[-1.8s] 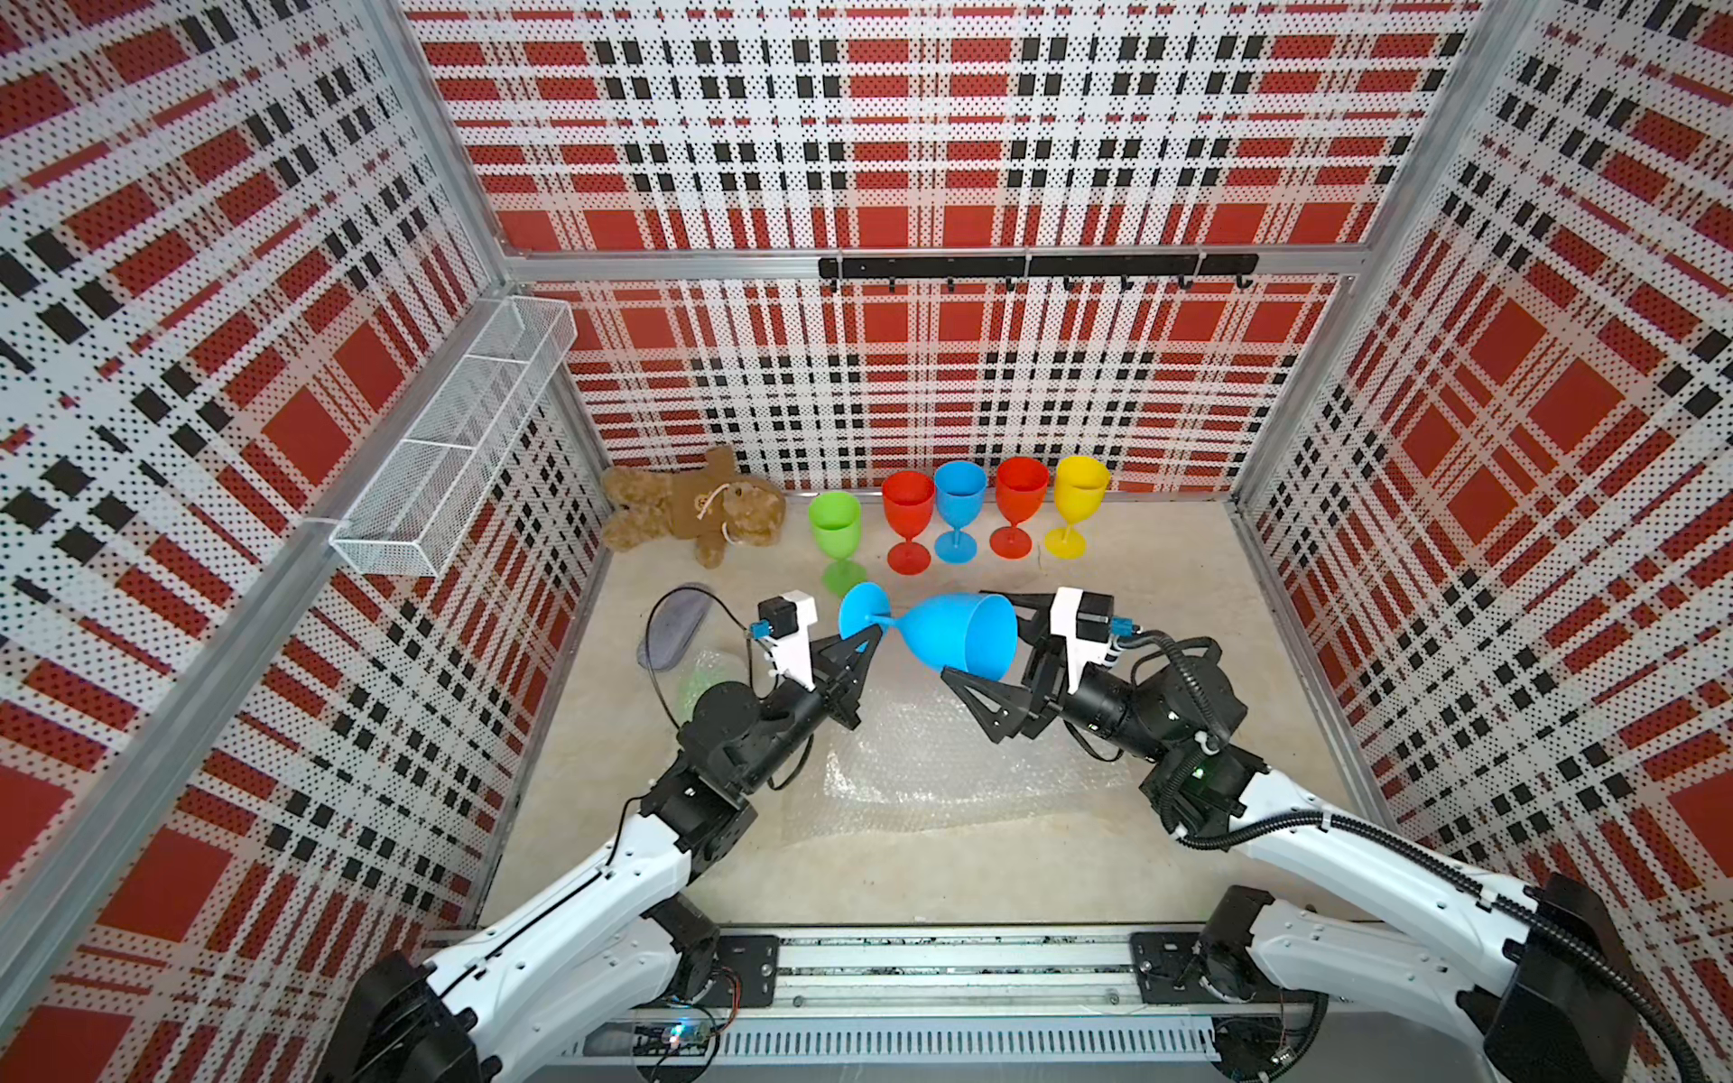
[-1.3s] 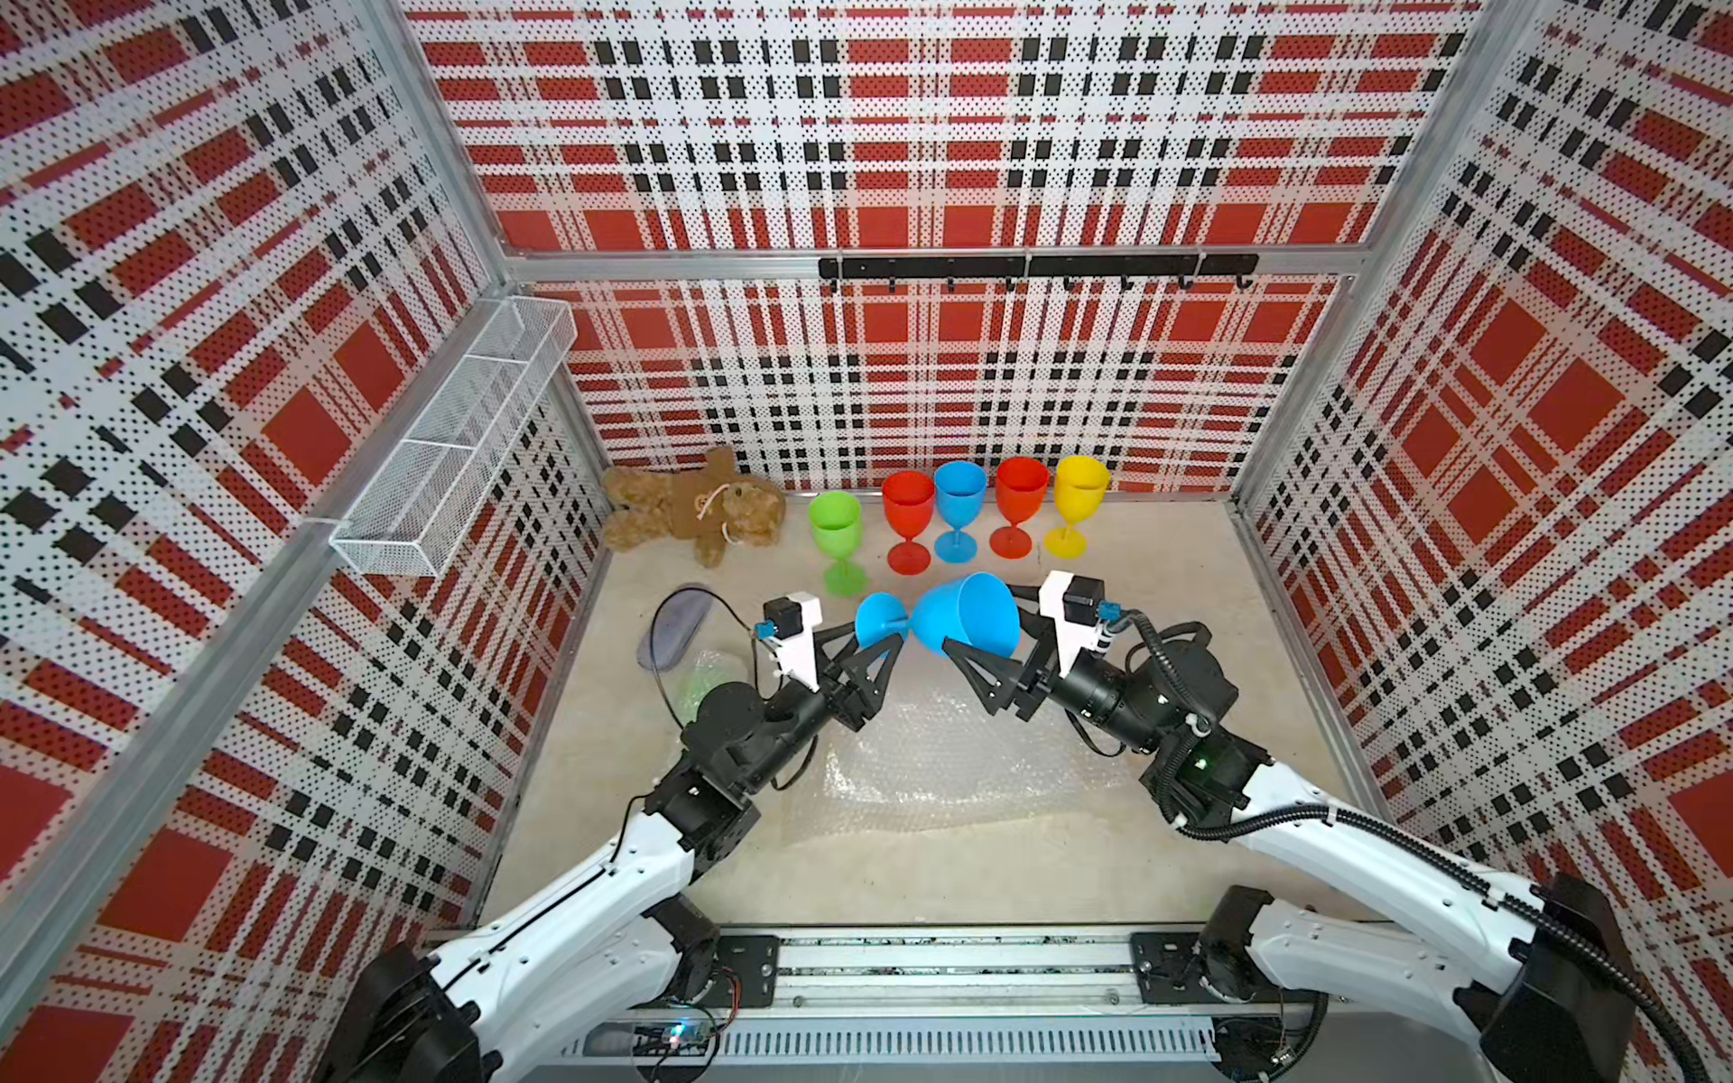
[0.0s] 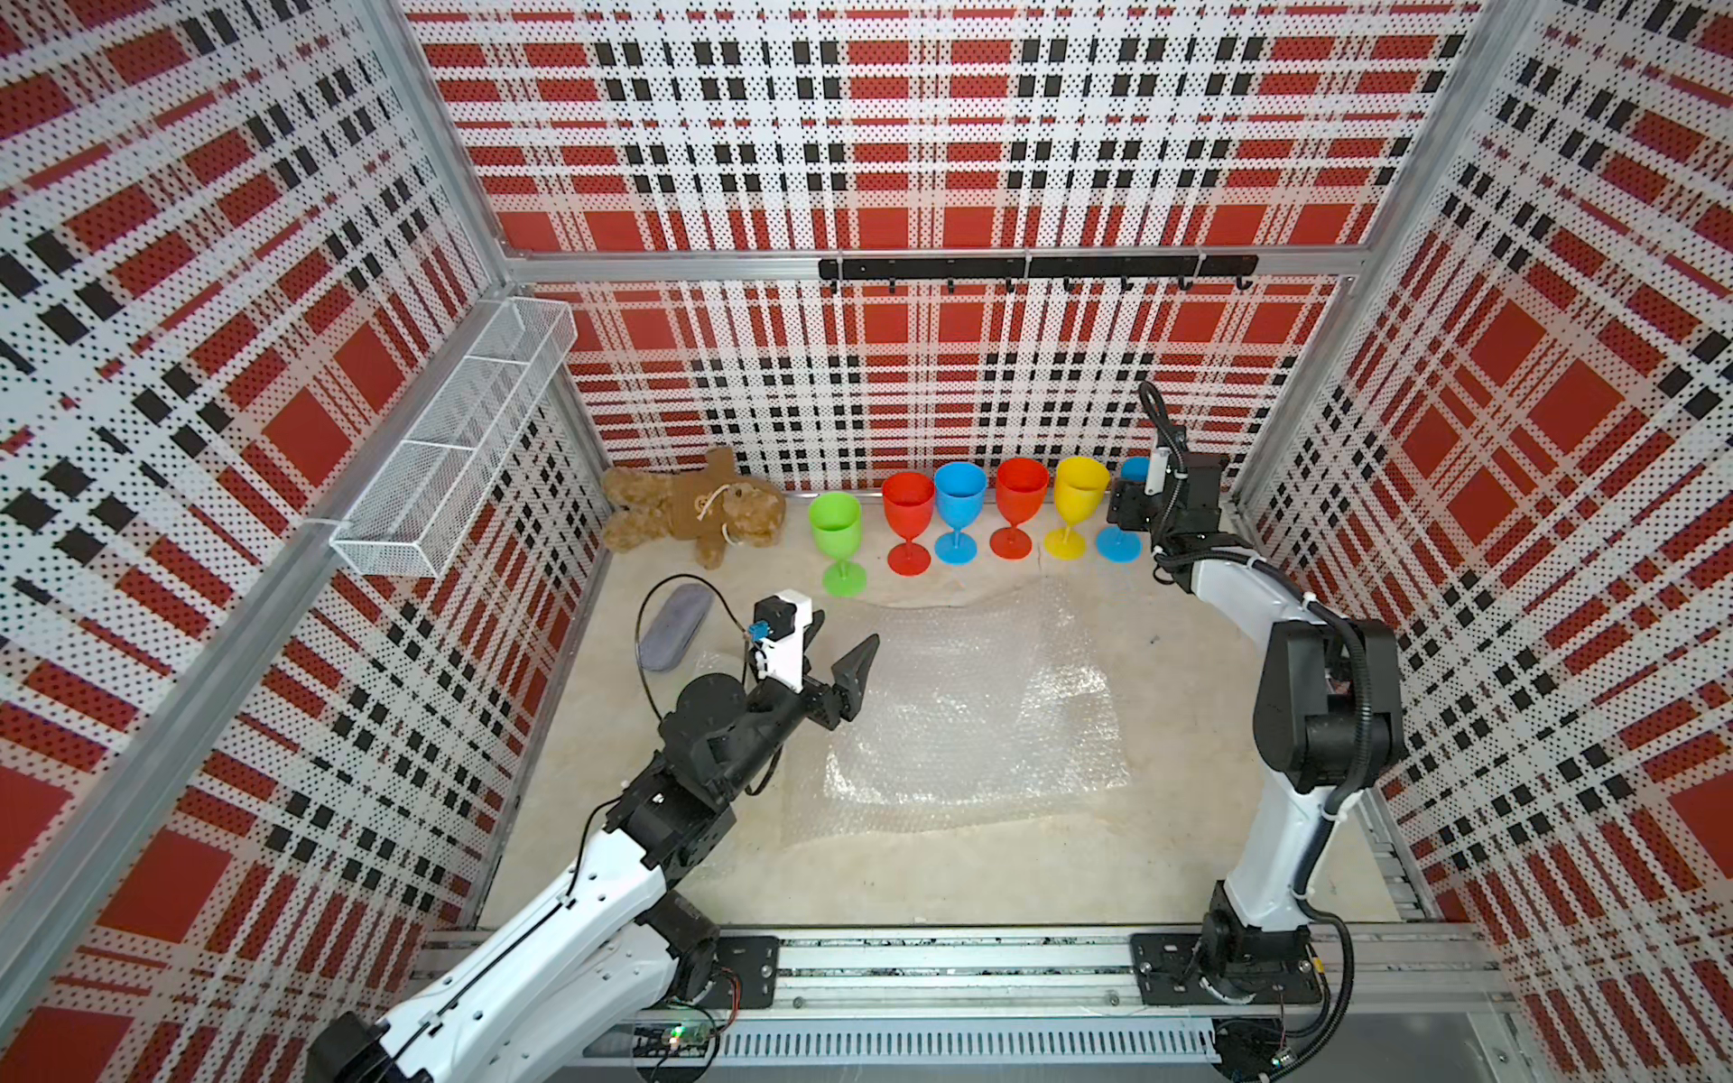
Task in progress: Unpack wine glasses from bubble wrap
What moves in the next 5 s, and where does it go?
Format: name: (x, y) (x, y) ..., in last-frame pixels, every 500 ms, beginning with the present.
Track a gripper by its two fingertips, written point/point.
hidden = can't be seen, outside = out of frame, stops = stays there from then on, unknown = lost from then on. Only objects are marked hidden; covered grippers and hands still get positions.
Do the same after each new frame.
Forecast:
green wine glass: (709, 726) (709, 726) (709, 726) (709, 726) (709, 726) (709, 726) (726, 734) (742, 742) (855, 724) (948, 709) (953, 701)
clear bubble wrap sheet: (707, 758) (707, 758) (707, 758) (707, 758) (707, 758) (707, 758) (724, 750) (742, 742) (855, 724) (948, 709) (956, 706)
robot's left gripper: (824, 614)/(876, 638) (825, 616)/(877, 640) (820, 614)/(873, 637) (775, 607)/(832, 611) (691, 678)/(759, 644) (666, 723)/(732, 691) (693, 726)/(755, 699) (690, 683)/(737, 657) (855, 579)/(904, 563) (928, 664)/(974, 645) (910, 648)/(969, 624)
robot's right gripper: (1115, 484)/(1164, 486) (1104, 488)/(1152, 491) (1097, 489)/(1156, 493) (1125, 434)/(1193, 439) (989, 563)/(1059, 541) (977, 624)/(1042, 605) (967, 628)/(1029, 607) (968, 631)/(1029, 610) (1015, 611)/(1081, 599) (1025, 634)/(1088, 627) (1016, 642)/(1076, 633)

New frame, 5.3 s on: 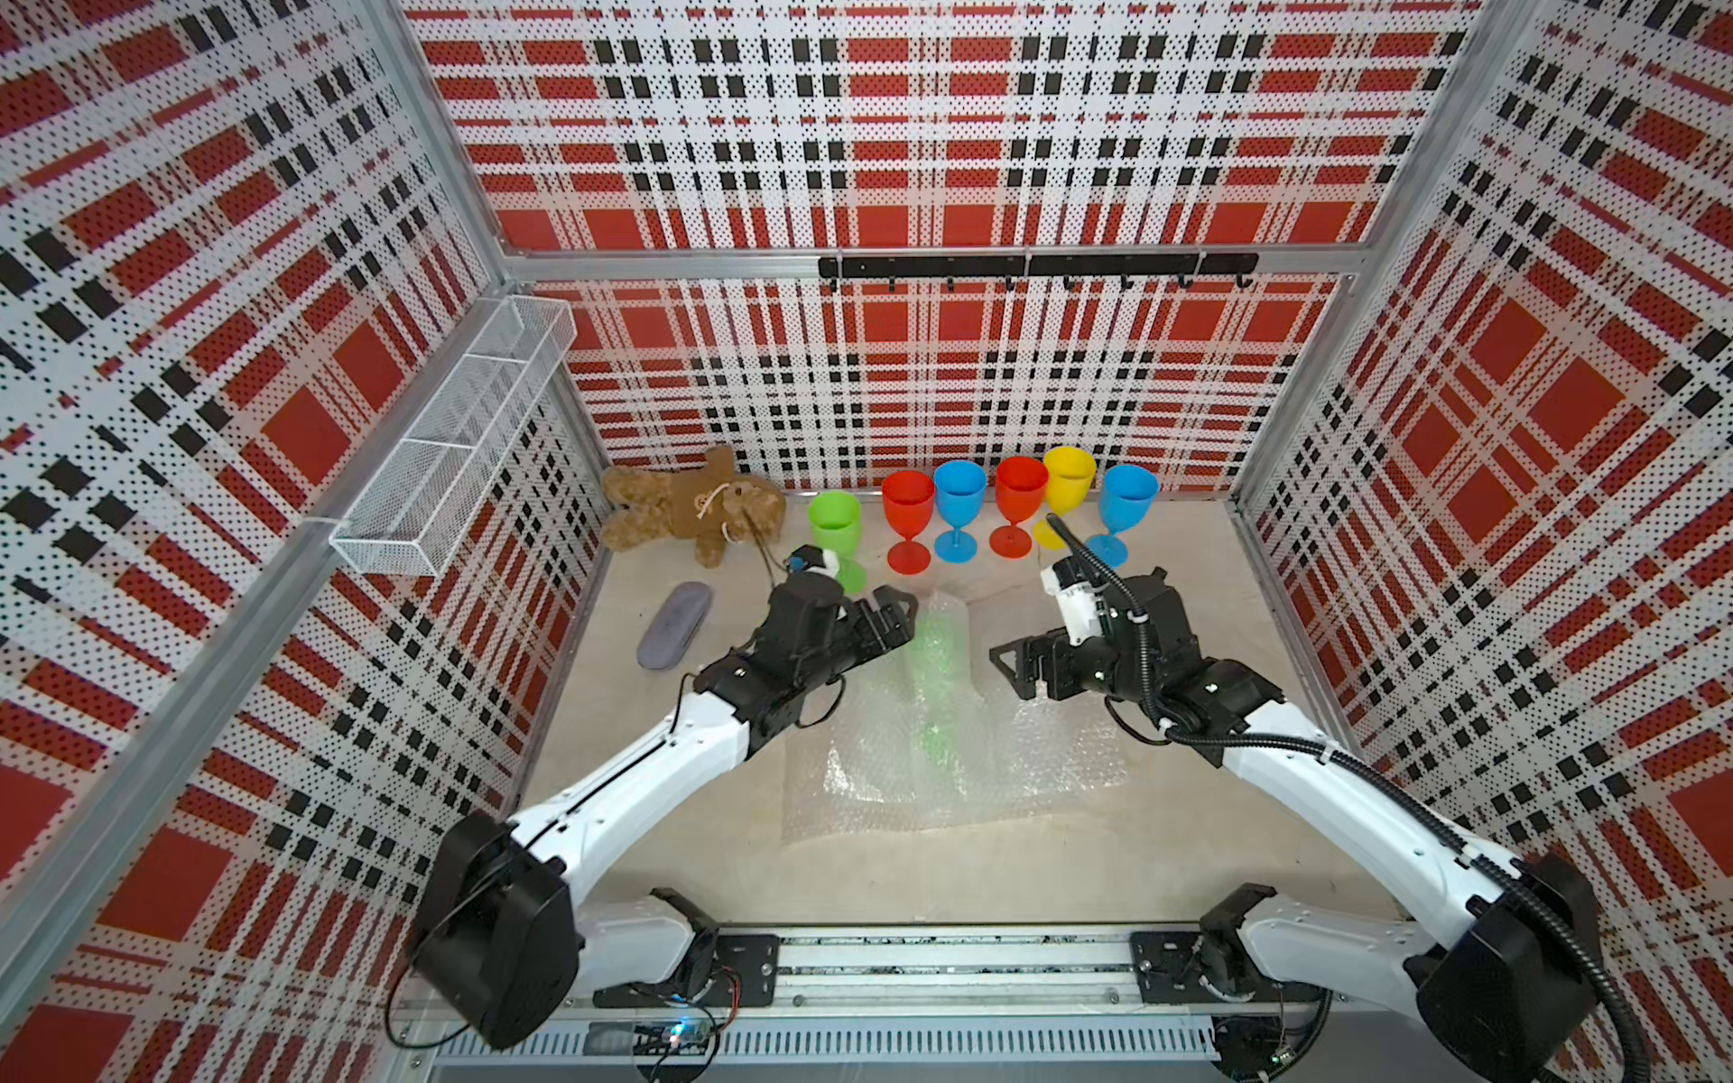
robot's left gripper: (863, 630)/(917, 604) (843, 661)/(899, 642) (859, 687)/(916, 673) (899, 703)/(943, 696) (937, 707)/(961, 704) (931, 708)/(934, 707) (916, 713)/(918, 713) (909, 713)/(911, 712) (904, 712)/(906, 711) (889, 712)/(894, 710) (834, 674)/(874, 664)
robot's right gripper: (990, 658)/(1043, 641) (930, 714)/(985, 682) (956, 703)/(974, 692) (971, 690)/(974, 689) (966, 698)/(968, 697) (1012, 686)/(1015, 685) (1024, 687)/(1026, 687) (1029, 688)/(1032, 688) (1038, 693)/(1040, 693) (1047, 702)/(1049, 702) (1051, 686)/(1053, 686)

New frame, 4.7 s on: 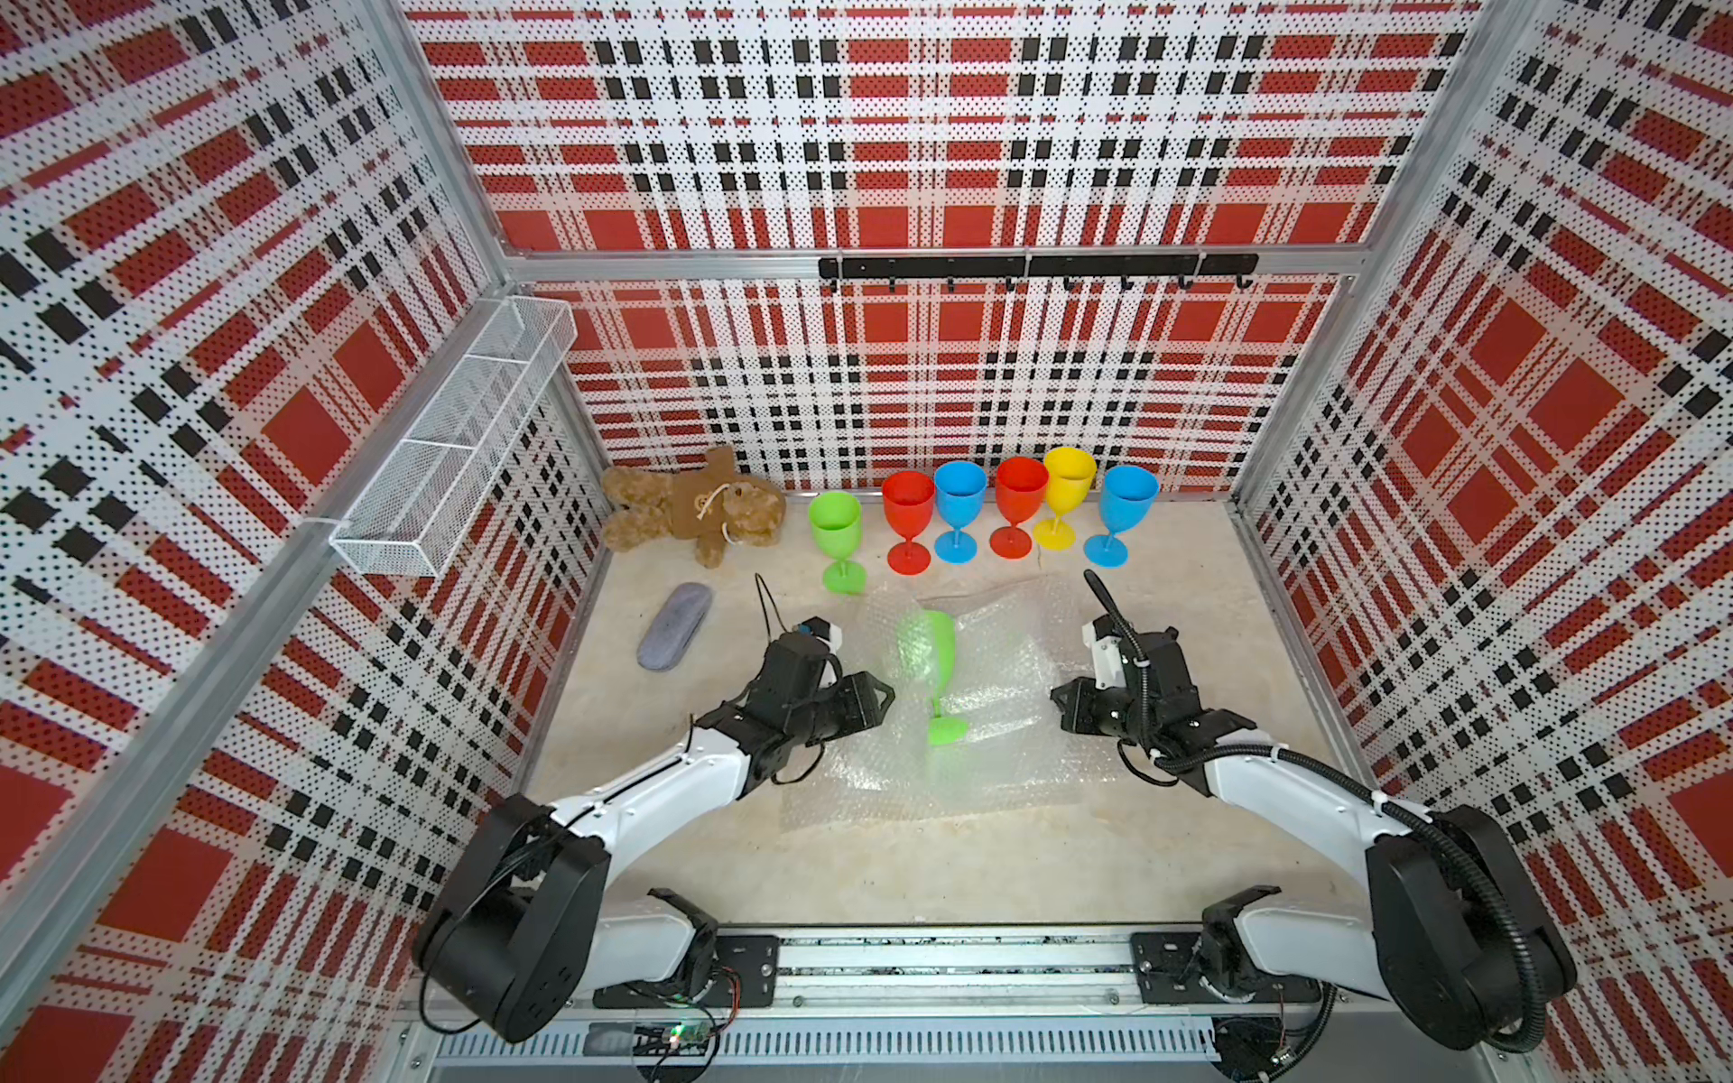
green wine glass: (931, 671) (936, 673) (939, 675) (937, 677) (935, 679) (940, 677) (940, 677) (941, 676) (949, 675) (953, 623) (955, 566)
robot's left gripper: (865, 705)/(894, 696) (839, 627)/(880, 620) (974, 660)/(1015, 666) (919, 694)/(960, 700) (844, 730)/(883, 724) (835, 694)/(879, 685) (799, 650)/(847, 645) stops
robot's right gripper: (1051, 697)/(1053, 697) (1051, 680)/(1053, 680) (1039, 666)/(1041, 666) (1043, 671)/(1045, 671) (1050, 701)/(1066, 706) (1060, 643)/(1105, 650) (949, 616)/(995, 609) (911, 654)/(969, 642) (913, 670)/(962, 661) (919, 562)/(967, 552) (926, 548)/(964, 523)

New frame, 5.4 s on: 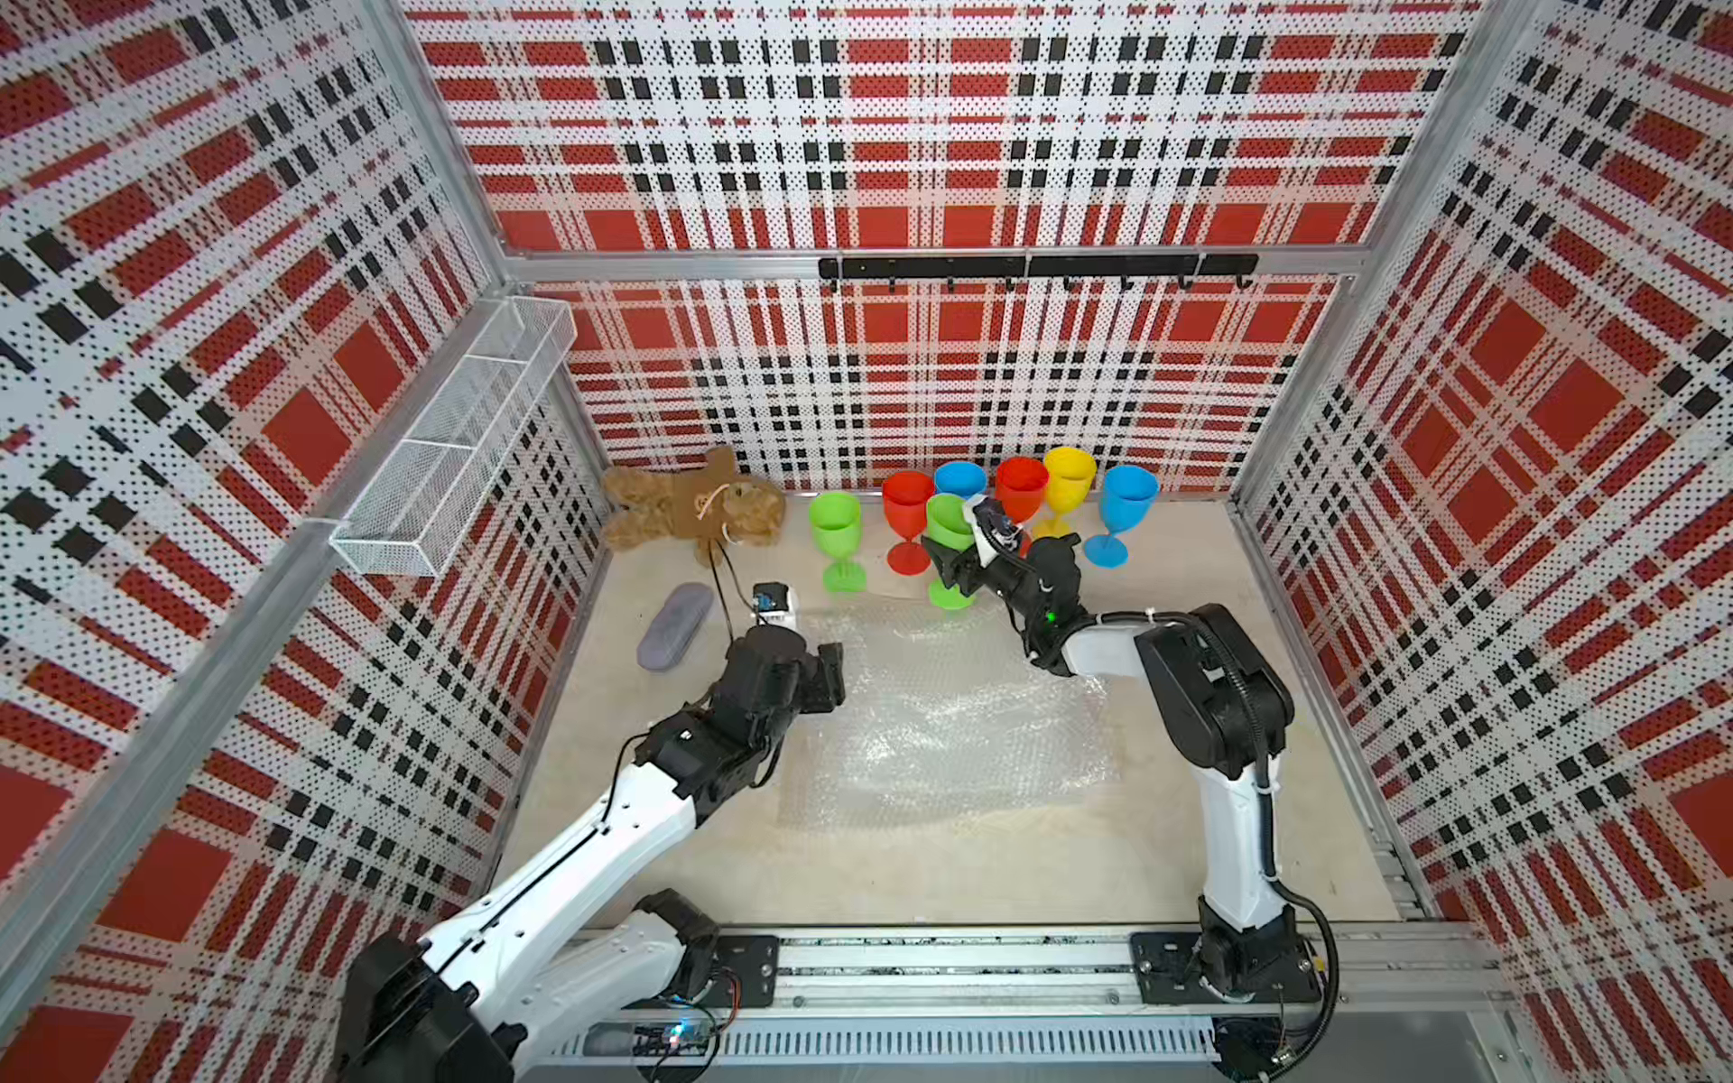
robot's left gripper: (791, 652)/(840, 649) (794, 655)/(844, 653) (798, 657)/(847, 656) (801, 660)/(850, 660) (802, 660)/(851, 660) (802, 660)/(851, 660) (810, 654)/(880, 663) (741, 576)/(822, 568) (665, 656)/(737, 644) (647, 678)/(715, 658) (654, 631)/(723, 614)
robot's right gripper: (924, 537)/(959, 510) (919, 524)/(953, 498) (918, 521)/(951, 495) (917, 525)/(955, 496) (916, 526)/(962, 493) (920, 519)/(967, 485) (947, 466)/(1007, 422) (1053, 543)/(1131, 530) (1142, 628)/(1216, 635) (1144, 652)/(1214, 659) (1128, 623)/(1195, 624)

